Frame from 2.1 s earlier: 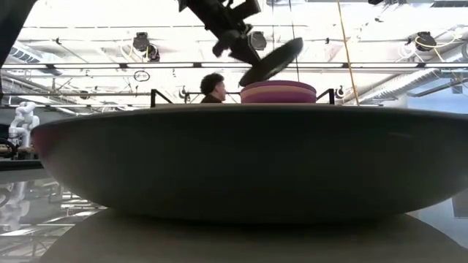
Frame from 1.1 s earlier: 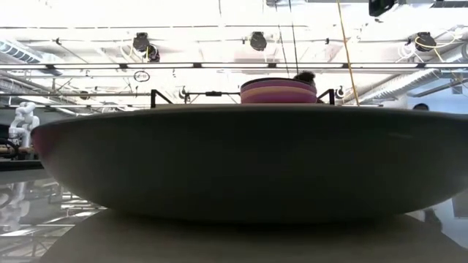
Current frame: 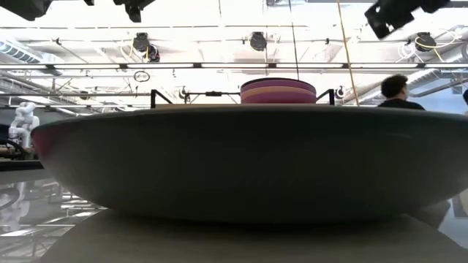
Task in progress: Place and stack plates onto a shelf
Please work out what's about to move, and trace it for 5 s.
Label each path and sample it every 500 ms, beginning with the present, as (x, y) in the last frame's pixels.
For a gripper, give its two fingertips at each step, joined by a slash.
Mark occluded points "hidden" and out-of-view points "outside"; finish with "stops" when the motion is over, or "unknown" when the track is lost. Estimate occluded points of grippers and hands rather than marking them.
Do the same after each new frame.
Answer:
pink plate: hidden hidden hidden hidden hidden (428, 35) (297, 9) (234, 23) (205, 54) (202, 75) (202, 91)
robot's right gripper: (389, 12)/(375, 23) outside outside outside outside (381, 61)/(381, 61) (292, 10)/(292, 10) (250, 29)/(250, 29) (228, 73)/(228, 73) (226, 87)/(226, 87) (230, 93)/(232, 94)

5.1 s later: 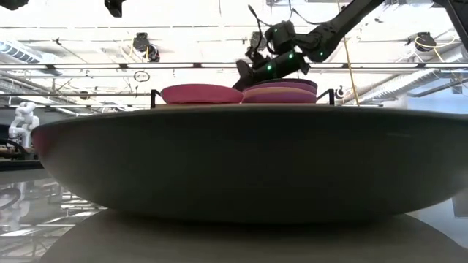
beige plate: hidden hidden hidden hidden hidden hidden hidden (218, 102) (211, 74) (200, 29) (195, 75)
robot's left gripper: outside (178, 20)/(178, 15) (204, 82)/(207, 80) (202, 88)/(206, 87) (210, 49)/(207, 47) (189, 124)/(181, 126) (184, 167)/(177, 171) (193, 148)/(193, 149) (197, 34)/(197, 34) (192, 25)/(191, 25) (192, 77)/(192, 77)
robot's right gripper: (231, 89)/(232, 90) (249, 8)/(249, 11) outside outside outside outside outside stops

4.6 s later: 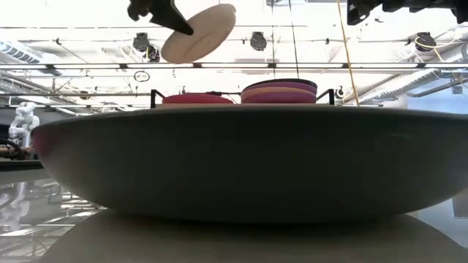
beige plate: (199, 34) (195, 85) (200, 85) (202, 83) (201, 80) (201, 86) (202, 90) (202, 91) (202, 91) hidden hidden
dark gray plate: (257, 162) (257, 162) (257, 162) (257, 162) (257, 162) (257, 162) (257, 162) (257, 162) (257, 162) (261, 137) (265, 112)
robot's left gripper: (192, 33)/(192, 33) (193, 85)/(193, 85) (194, 95)/(194, 95) (192, 85)/(192, 85) (193, 79)/(192, 79) (193, 78)/(191, 79) (204, 13)/(201, 10) outside outside outside outside
robot's right gripper: outside outside outside outside outside outside outside outside (325, 52)/(313, 59) (291, 126)/(279, 134) (291, 166)/(281, 170)

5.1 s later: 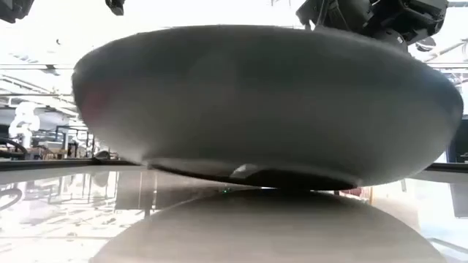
dark gray plate: (266, 107) (362, 133) (266, 47) (229, 20) (210, 55) (202, 82) stops
robot's left gripper: outside outside outside outside outside outside (168, 19)/(164, 12) (136, 72)/(122, 63) (103, 123)/(85, 117) (78, 130)/(56, 124) (11, 147)/outside
robot's right gripper: (290, 165)/(280, 169) (286, 165)/(285, 165) (261, 37)/(261, 37) (262, 15)/(262, 15) (226, 64)/(226, 64) (227, 68)/(230, 71) outside/(258, 5) (319, 6)/(313, 18) (329, 30)/(321, 40) stops

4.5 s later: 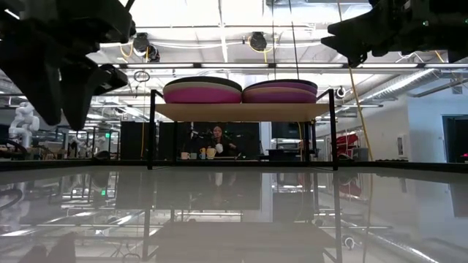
pink plate: hidden hidden hidden (64, 94) (110, 89) (156, 85) (202, 80) stops
robot's left gripper: (78, 130)/(56, 124) (11, 147)/outside outside (112, 107)/(111, 106) (190, 44)/(191, 44) (185, 82)/(185, 82) (180, 81)/(187, 76) outside outside (144, 48)/(142, 38) (140, 68)/(137, 60)
robot's right gripper: (329, 29)/(321, 40) (329, 30)/(321, 40) (329, 30)/(321, 40) (329, 32)/(321, 43) (329, 33)/(321, 43) (329, 34)/(322, 44) (329, 34)/(322, 44) (341, 20)/(333, 31) (361, 8)/(351, 19) (373, 22)/(362, 32) (378, 40)/(367, 48)

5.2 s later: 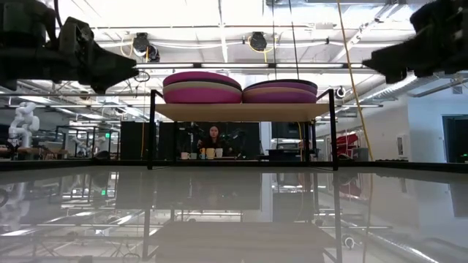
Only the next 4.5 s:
robot's left gripper: (140, 72)/(137, 64) (139, 89)/(135, 83) stops
robot's right gripper: (374, 55)/(364, 62) (370, 70)/(361, 77) stops

